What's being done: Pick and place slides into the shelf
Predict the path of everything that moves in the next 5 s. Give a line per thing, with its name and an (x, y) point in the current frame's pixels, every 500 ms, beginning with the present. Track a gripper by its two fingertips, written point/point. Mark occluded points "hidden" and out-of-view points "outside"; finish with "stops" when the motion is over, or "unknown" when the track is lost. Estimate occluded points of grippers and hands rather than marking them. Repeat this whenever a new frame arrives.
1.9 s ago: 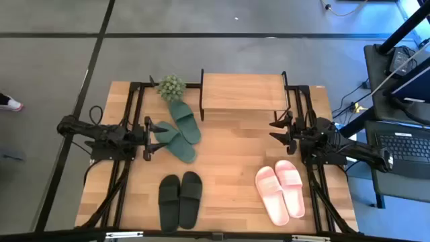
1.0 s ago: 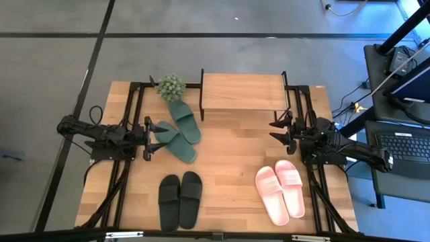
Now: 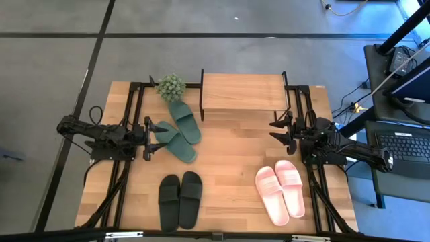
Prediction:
robot's right gripper: (270, 133)/(270, 125) (270, 133)/(270, 125) (270, 133)/(270, 125) (272, 129)/(272, 120) (273, 121)/(275, 110) (257, 146)/(255, 135) (260, 168)/(257, 157) (279, 173)/(279, 162) (289, 189)/(291, 179) (294, 190)/(296, 181) (295, 191)/(298, 181)

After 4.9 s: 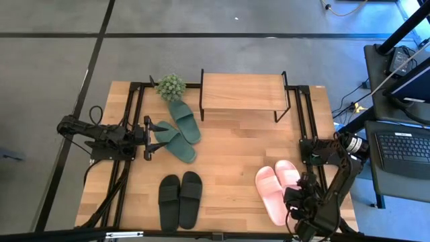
pink slide sandal: (290, 188) (290, 188) (290, 188) (290, 188) (292, 191) (275, 174) (262, 123) (264, 100) (269, 90) (274, 90) (274, 91)
robot's right gripper: (295, 191)/(298, 182) (291, 189)/(294, 180) (292, 181)/(295, 173) (293, 178)/(294, 174) (298, 174)/(299, 174) (279, 162)/(279, 162) (266, 108)/(266, 108) (270, 77)/(270, 77) (272, 79)/(272, 79) (280, 78)/(280, 78) (278, 80)/(278, 80)

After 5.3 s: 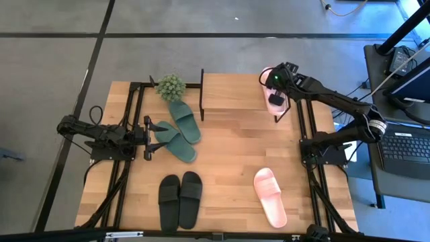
robot's right gripper: (278, 81)/(278, 81) (280, 82)/(280, 81) (279, 82)/(280, 81) (278, 85)/(281, 79) (279, 86)/(282, 79) (279, 87)/(283, 80) (278, 89)/(282, 82) (278, 91)/(281, 85) (279, 91)/(282, 84) (283, 95)/(286, 89) (282, 103)/(285, 96)

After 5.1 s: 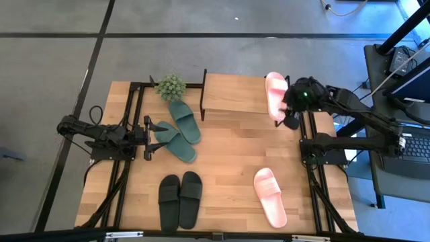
pink slide sandal: (270, 197) (270, 197) (270, 197) (270, 197) (269, 193) (268, 188) (269, 188) (269, 187) (260, 168) (250, 148) (246, 125)
robot's right gripper: (279, 110)/(281, 103) (268, 152)/(266, 144) (269, 195)/(267, 187) (272, 199)/(271, 190) (273, 188)/(272, 180) (273, 185)/(273, 177) (273, 185)/(274, 177) (275, 182)/(275, 175) (275, 178)/(275, 178) (257, 172)/(257, 172) (251, 111)/(251, 111)

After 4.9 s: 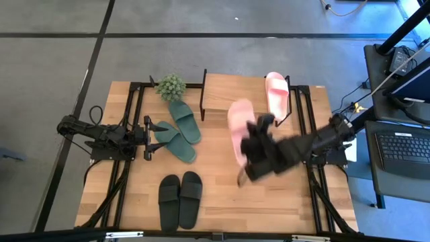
pink slide sandal: (243, 133) (255, 99) (250, 91) (256, 89) (257, 92) stops
robot's right gripper: (248, 123)/(248, 123) (257, 89)/(257, 89) (255, 79)/(255, 79) (259, 78)/(259, 78) (260, 82)/(260, 82) (262, 84)/(262, 81) (264, 85)/(265, 80) (263, 89)/(266, 79) (262, 91)/(265, 81) (261, 93)/(265, 82) (263, 105)/(267, 94)

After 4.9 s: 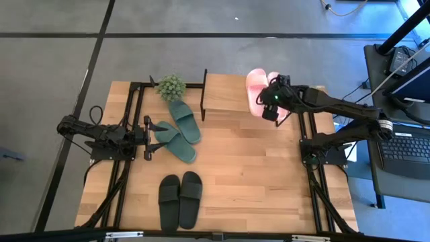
robot's left gripper: (169, 130)/(169, 142) (169, 130)/(169, 142) (169, 130)/(169, 142) (169, 130)/(169, 142) (170, 148)/(165, 160) (180, 161)/(175, 175) (194, 187)/(191, 201) (197, 192)/(195, 206) (193, 186)/(192, 199) stops
robot's right gripper: (263, 100)/(267, 89) (253, 147)/(253, 135) (249, 165)/(247, 154) (255, 164)/(253, 153) (256, 164)/(253, 153) (254, 160)/(253, 149) stops

